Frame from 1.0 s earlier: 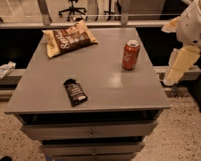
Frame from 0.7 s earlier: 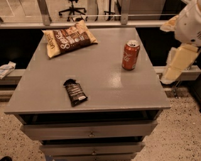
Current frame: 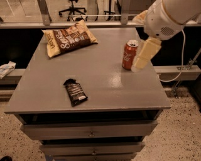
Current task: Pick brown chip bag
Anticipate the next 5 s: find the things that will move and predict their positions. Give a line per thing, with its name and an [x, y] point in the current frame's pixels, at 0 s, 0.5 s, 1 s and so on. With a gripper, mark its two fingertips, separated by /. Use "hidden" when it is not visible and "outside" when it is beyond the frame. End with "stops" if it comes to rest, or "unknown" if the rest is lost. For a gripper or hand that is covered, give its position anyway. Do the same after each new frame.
robot gripper with yellow fingers: [133, 70]/[133, 20] [117, 63]/[120, 15] [115, 61]/[119, 13] [107, 61]/[113, 15] [93, 52]/[104, 12] [76, 46]/[90, 12] [67, 48]/[80, 16] [67, 50]/[80, 19] [68, 53]/[80, 22] [69, 47]/[75, 31] [70, 38]/[74, 28]

